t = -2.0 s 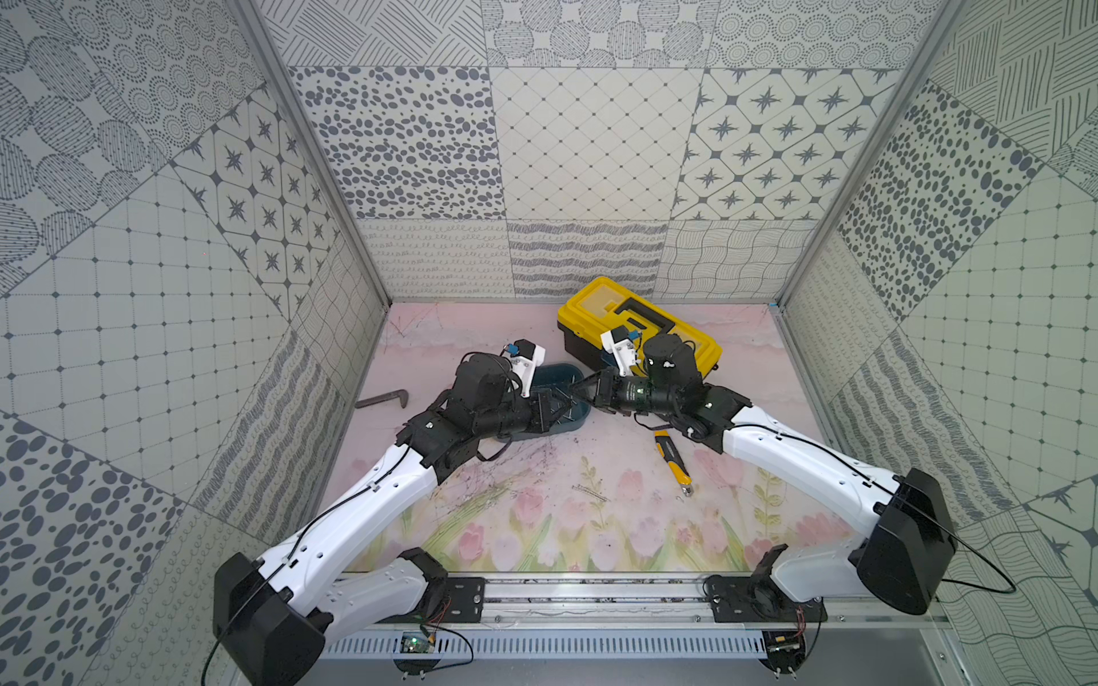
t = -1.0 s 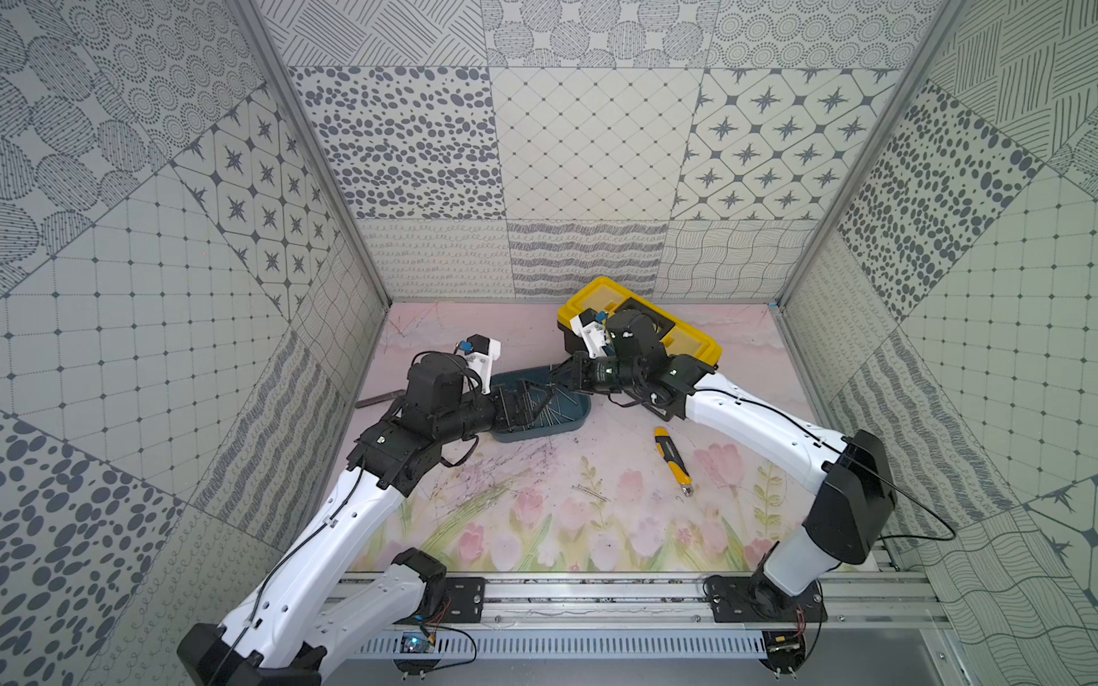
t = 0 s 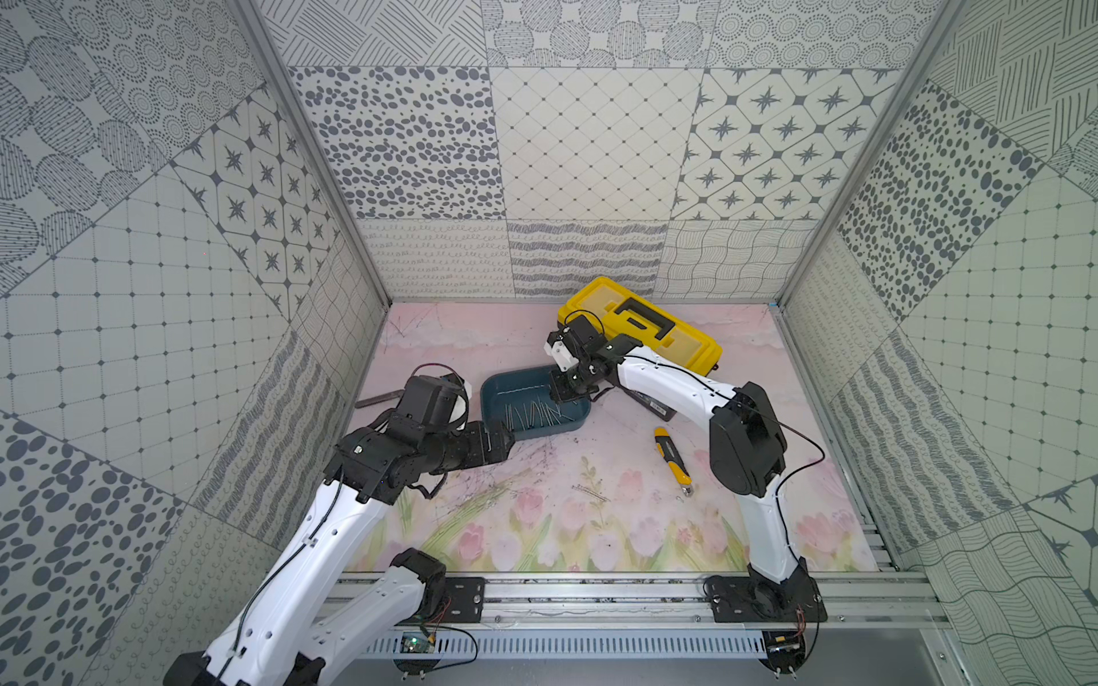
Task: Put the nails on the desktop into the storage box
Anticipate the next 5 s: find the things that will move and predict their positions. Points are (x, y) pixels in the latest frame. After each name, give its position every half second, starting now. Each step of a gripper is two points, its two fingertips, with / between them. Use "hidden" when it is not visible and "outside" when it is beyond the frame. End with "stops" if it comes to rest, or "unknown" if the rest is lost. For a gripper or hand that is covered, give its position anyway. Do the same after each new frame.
robot's left gripper: (467, 450)/(512, 439) (464, 459)/(511, 451) (469, 462)/(515, 455) (477, 462)/(521, 455) (499, 453)/(541, 459) (543, 462)/(567, 499) (571, 475)/(570, 514) (597, 482)/(590, 508) (602, 485)/(596, 504) (598, 494)/(593, 506) (599, 501)/(599, 501)
robot's right gripper: (551, 396)/(552, 396) (551, 403)/(552, 403) (551, 406)/(553, 406) (554, 409)/(561, 407) (574, 389)/(583, 388) (629, 432)/(638, 430) (658, 453)/(668, 453) (679, 464)/(690, 465) stops

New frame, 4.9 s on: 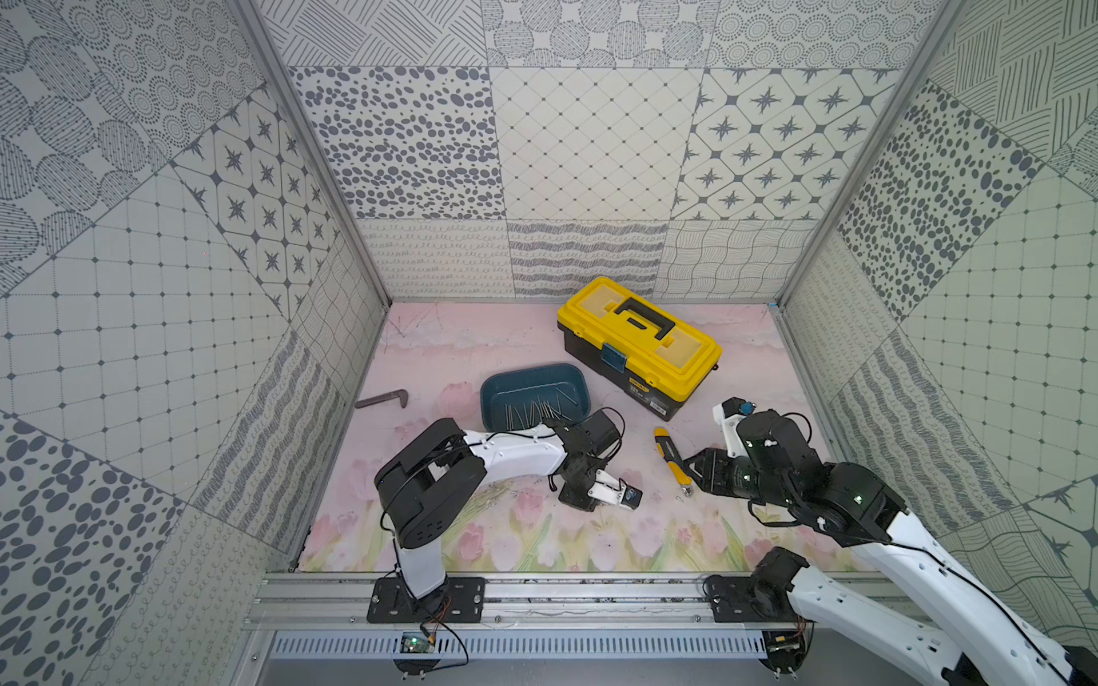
thin steel nail: hidden hidden (587, 496) (587, 496) (587, 496) hidden hidden hidden (561, 468) (553, 447) (560, 414)
robot's left gripper: (598, 501)/(597, 503) (600, 486)/(600, 487) (590, 462)/(589, 473) (592, 453)/(590, 469) (586, 473)/(581, 489) (577, 485)/(572, 502) (579, 488)/(576, 501) (580, 495)/(580, 496) (577, 477)/(577, 478) (563, 439)/(563, 440) (559, 428)/(559, 428)
robot's right gripper: (684, 463)/(696, 465) (677, 459)/(689, 461) (660, 452)/(671, 453) (668, 455)/(680, 457) (664, 459)/(676, 460) (654, 455)/(666, 456) (653, 454)/(665, 456) (656, 452)/(668, 454) (643, 431)/(662, 432) (622, 398)/(640, 403) (572, 392)/(588, 395)

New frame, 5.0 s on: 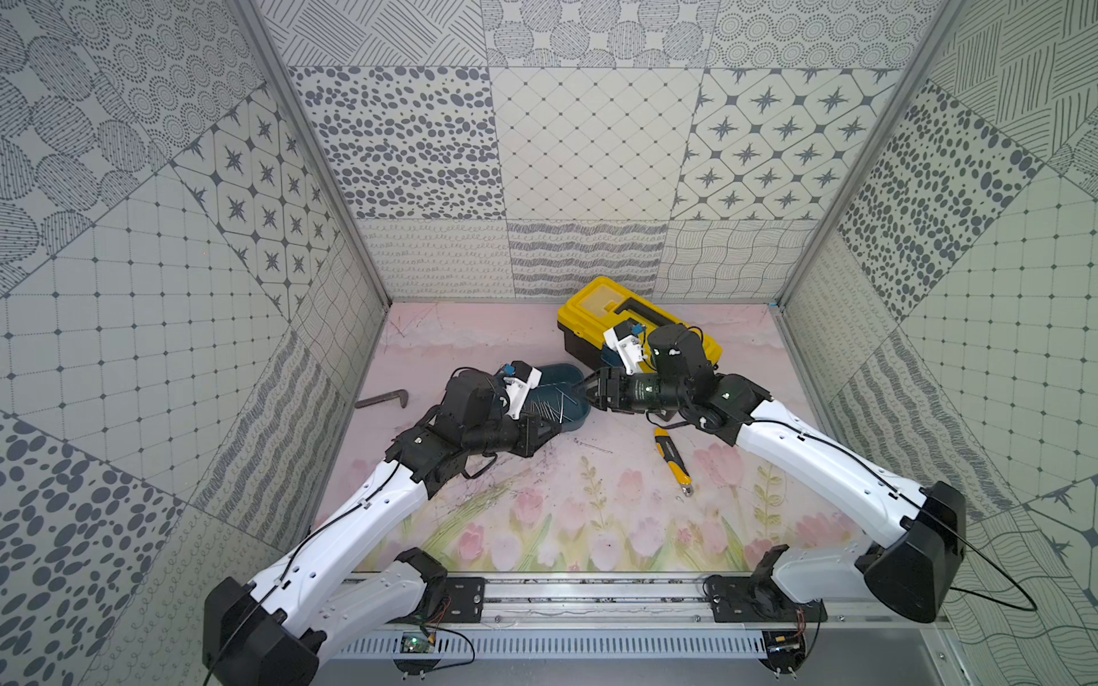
thin steel nail: (561, 412) (556, 400) (553, 395) (550, 391) (546, 385) (545, 388) (552, 399) (556, 406) (555, 410) (552, 412) hidden
robot's left gripper: (559, 427)/(559, 427) (557, 415)/(558, 415) (555, 414)/(556, 414) (553, 413)/(554, 413) (515, 414)/(545, 406) (473, 434)/(511, 424) (454, 465)/(499, 457) (462, 473)/(509, 469) (472, 470)/(518, 468) (483, 456)/(527, 463) (520, 444)/(553, 472)
robot's right gripper: (570, 391)/(586, 395) (550, 404)/(566, 406) (542, 394)/(555, 396) (543, 395)/(545, 395) (536, 377)/(538, 377) (531, 384)/(533, 384) (545, 392)/(546, 392) (555, 397)/(557, 396) (554, 401)/(561, 400) (553, 376)/(561, 374) (619, 387)/(631, 385)

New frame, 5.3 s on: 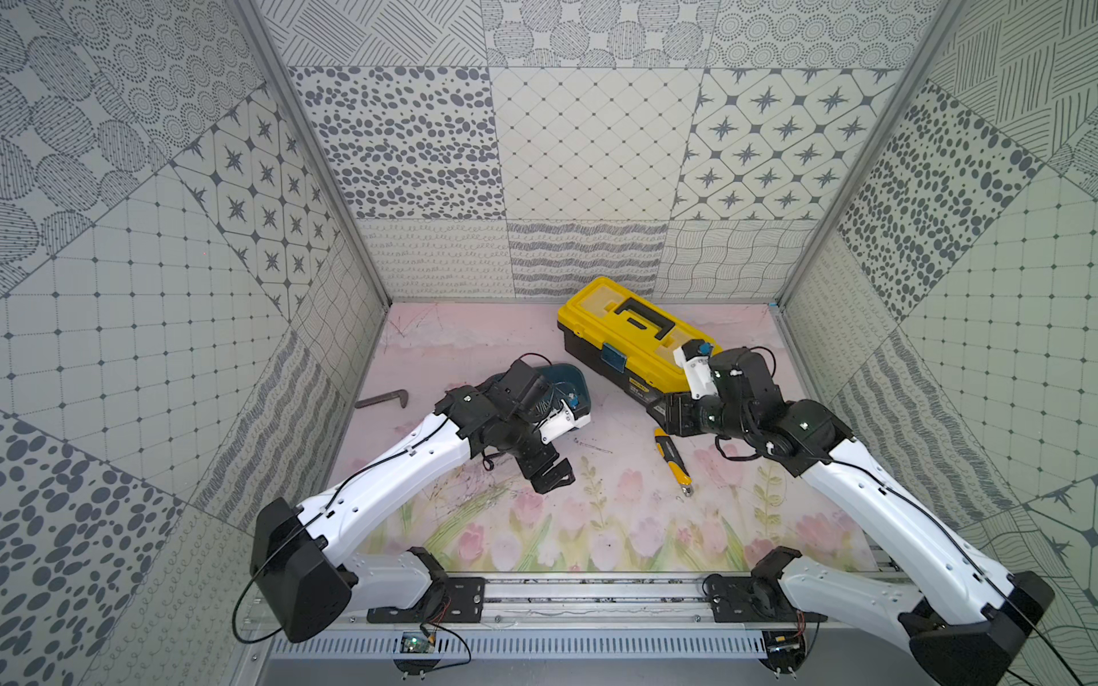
thin steel nail: (594, 446) hidden hidden hidden hidden hidden hidden hidden hidden hidden (536, 404)
robot's left gripper: (549, 441)/(571, 481) (585, 447)/(580, 495) (604, 452)/(589, 488) (609, 450)/(597, 477) (603, 446)/(592, 471) (601, 451)/(592, 471) (596, 468)/(596, 468) (589, 467)/(589, 468) (582, 429)/(582, 430) (562, 411)/(563, 411) (530, 406)/(531, 405)
robot's right gripper: (647, 408)/(669, 406) (659, 434)/(694, 436) (663, 436)/(696, 439) (664, 442)/(697, 445) (663, 442)/(695, 448) (676, 441)/(703, 450) (681, 437)/(709, 446) (682, 433)/(710, 443) (661, 429)/(690, 436) (611, 416)/(639, 419) (554, 416)/(576, 419)

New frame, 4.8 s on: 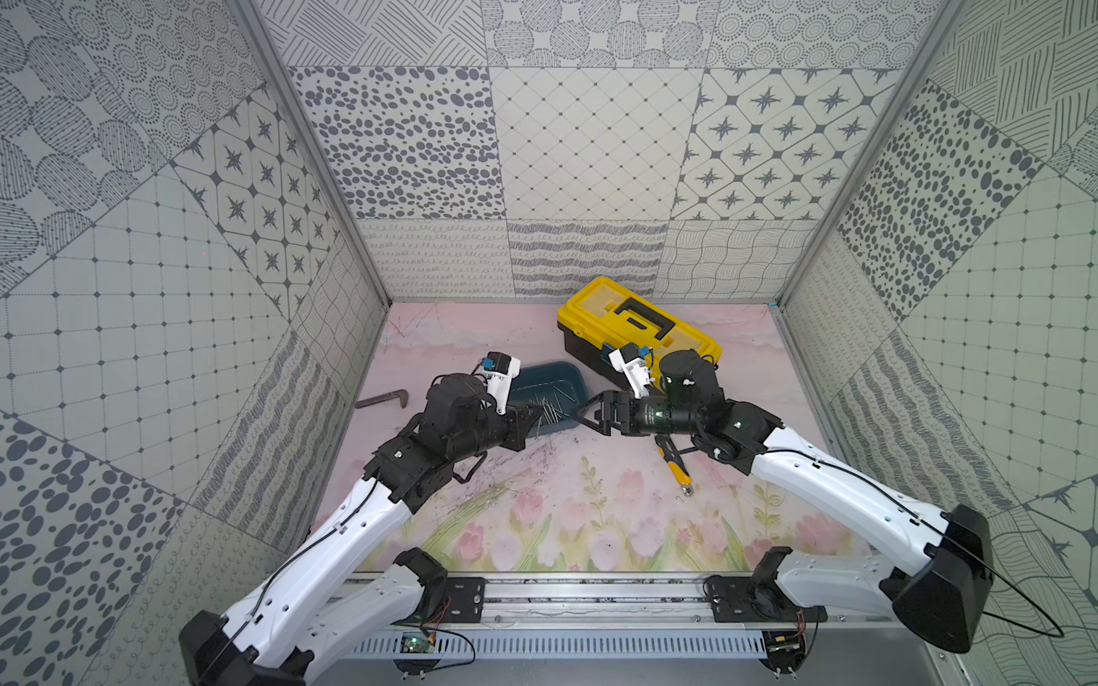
thin steel nail: (542, 406) (525, 400) (521, 397) (518, 396) (519, 398) (537, 389) (558, 374) (552, 369) (552, 380) (549, 402) (549, 412)
robot's left gripper: (540, 409)/(541, 409) (523, 398)/(523, 398) (518, 396)/(519, 395) (517, 394)/(517, 394) (510, 396)/(526, 390) (481, 389)/(518, 376) (458, 422)/(500, 403) (453, 464)/(499, 446) (455, 481)/(502, 467) (449, 488)/(497, 476) (443, 481)/(492, 470)
robot's right gripper: (571, 413)/(594, 416) (529, 416)/(548, 419) (518, 415)/(530, 419) (506, 419)/(512, 421) (508, 416)/(509, 417) (534, 411)/(535, 411) (550, 378)/(552, 378) (548, 379)/(549, 379) (548, 387)/(549, 387) (548, 407)/(550, 406) (545, 412)/(558, 408)

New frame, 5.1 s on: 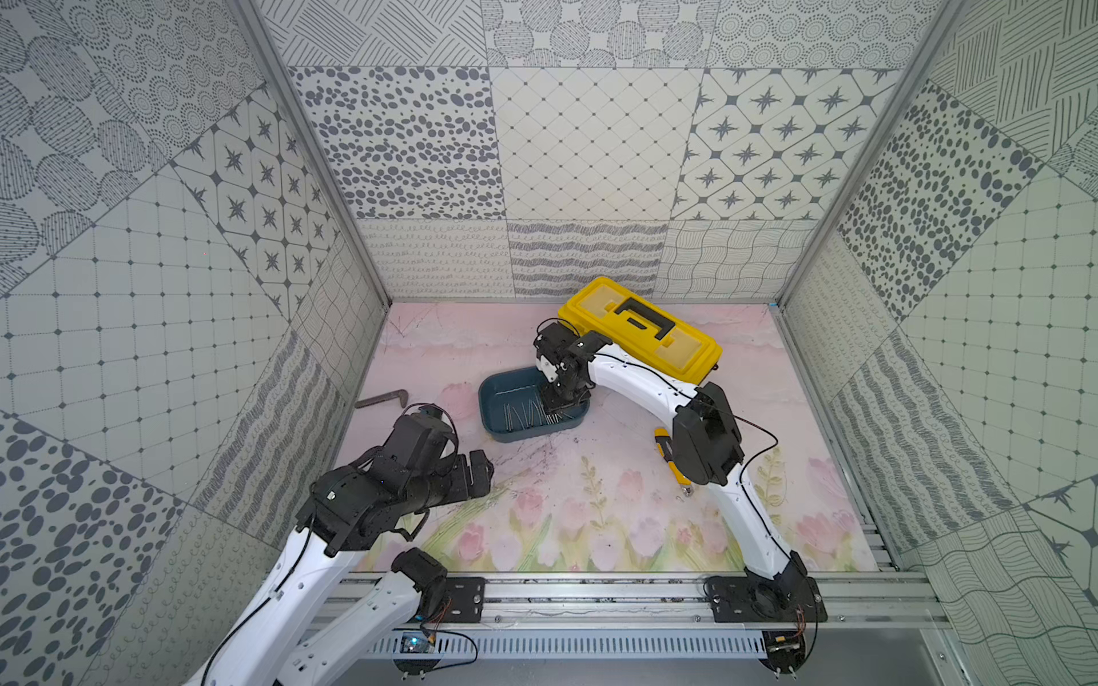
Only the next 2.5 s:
robot's left gripper: (441, 480)/(491, 468) (433, 462)/(483, 452) (431, 446)/(481, 441) (417, 441)/(464, 434) (426, 433)/(469, 428) (450, 418)/(488, 417)
robot's right gripper: (545, 411)/(558, 407) (584, 354)/(600, 349) (725, 377)/(752, 383) (723, 408)/(756, 416) (716, 385)/(749, 390) (710, 390)/(745, 393)

